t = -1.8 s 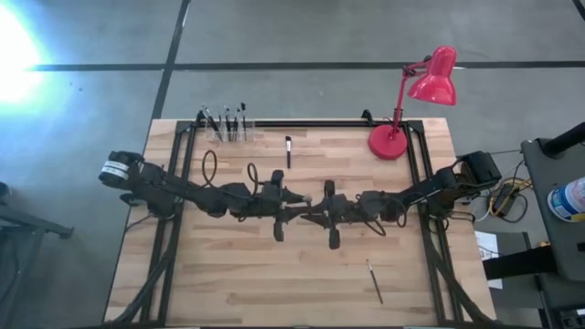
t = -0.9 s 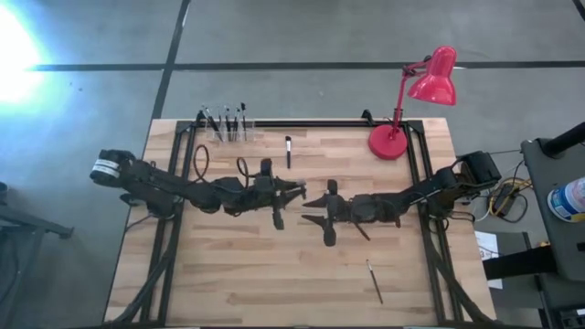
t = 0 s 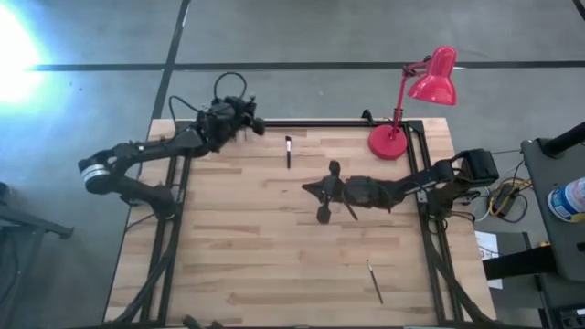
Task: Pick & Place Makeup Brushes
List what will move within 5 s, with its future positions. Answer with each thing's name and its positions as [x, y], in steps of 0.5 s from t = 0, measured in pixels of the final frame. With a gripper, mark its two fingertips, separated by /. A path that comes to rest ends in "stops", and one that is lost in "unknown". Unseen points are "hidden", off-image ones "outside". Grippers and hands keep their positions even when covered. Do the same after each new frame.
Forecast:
round-tipped makeup brush: [253, 110] [240, 110] [247, 115] [247, 121] stops
robot's left gripper: [253, 103]/[255, 104] [239, 104]/[241, 104] [247, 107]/[249, 108] [246, 114]/[249, 115] [244, 113]/[248, 114] [260, 138]/[261, 139] [268, 169]/[268, 169] [272, 177]/[272, 177] stops
robot's right gripper: [302, 187]/[302, 187] [302, 185]/[302, 185] [299, 189]/[299, 189] [300, 189]/[300, 189] [300, 190]/[300, 189] [311, 190]/[311, 189] [340, 219]/[340, 219] [366, 259]/[369, 256] [371, 267]/[375, 262] [368, 268]/[372, 263] [367, 269]/[369, 267]

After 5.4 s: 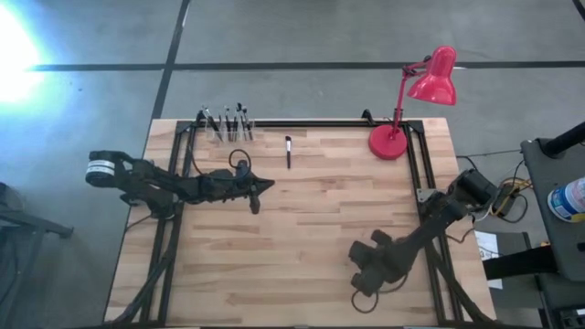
thin makeup brush: hidden [310, 214] [307, 211] [305, 209] [306, 204] [290, 169] [258, 126] [245, 115] [249, 121] stops
robot's left gripper: [274, 182]/[274, 182] [289, 189]/[289, 195] [300, 201]/[300, 207] [305, 204]/[304, 210] [307, 202]/[307, 203] [297, 172]/[298, 173] [260, 116]/[261, 116] [242, 99]/[243, 99] [245, 108]/[246, 109] [242, 111]/[245, 112] [257, 137]/[257, 137]
robot's right gripper: [362, 261]/[362, 261] [316, 222]/[316, 222] [307, 207]/[307, 207] [303, 207]/[303, 206] [303, 204]/[303, 203] [312, 192]/[312, 191] [321, 183]/[321, 183] [321, 183]/[321, 183] [321, 183]/[321, 183] [321, 183]/[321, 183] [322, 178]/[323, 177]

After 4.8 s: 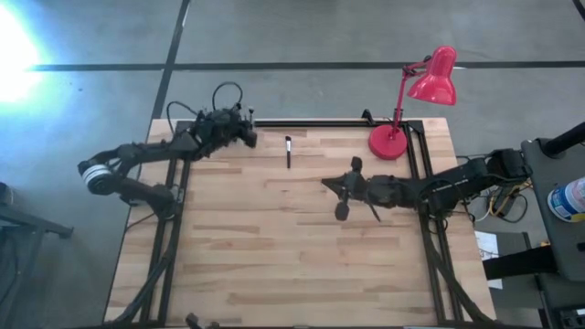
angled makeup brush: [289, 152] [289, 152] [289, 152] [289, 152] [289, 154] [291, 163] [294, 172] [295, 181] [297, 189] [298, 197] [298, 200]
robot's left gripper: [248, 120]/[250, 121] [266, 165]/[266, 165] [283, 161]/[283, 161] [286, 157]/[291, 159] [286, 157]/[290, 160] [277, 170]/[278, 171] [282, 179]/[283, 180] [289, 186]/[289, 187] [291, 192]/[291, 194] [296, 196]/[296, 202] [303, 195]/[303, 202]
robot's right gripper: [322, 182]/[322, 181] [323, 173]/[323, 173] [322, 175]/[322, 175] [322, 175]/[322, 175] [322, 175]/[322, 175] [323, 177]/[323, 176] [321, 183]/[321, 183] [304, 185]/[307, 177] [298, 180]/[300, 174] [296, 185]/[296, 185] [289, 192]/[289, 192]

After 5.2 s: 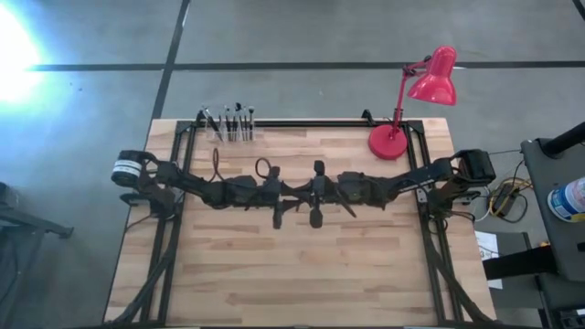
angled makeup brush: [297, 199] [296, 196] [274, 154] [252, 112] [244, 110] [243, 112] [244, 120] stops
robot's left gripper: [304, 193]/[304, 200] [304, 192]/[304, 194] [294, 156]/[295, 158] [258, 108]/[260, 109] [242, 102]/[244, 103] [242, 107]/[244, 107] [242, 111]/[246, 112] [239, 112]/[245, 115] [245, 149]/[245, 149] [236, 159]/[236, 159] [231, 164]/[231, 164]
robot's right gripper: [289, 192]/[289, 192] [289, 192]/[289, 191] [305, 182]/[306, 175] [323, 159]/[323, 159] [321, 148]/[321, 148] [321, 147]/[321, 147] [321, 150]/[321, 150] [321, 163]/[321, 163] [344, 167]/[344, 167] [367, 172]/[367, 172] [371, 177]/[371, 176]

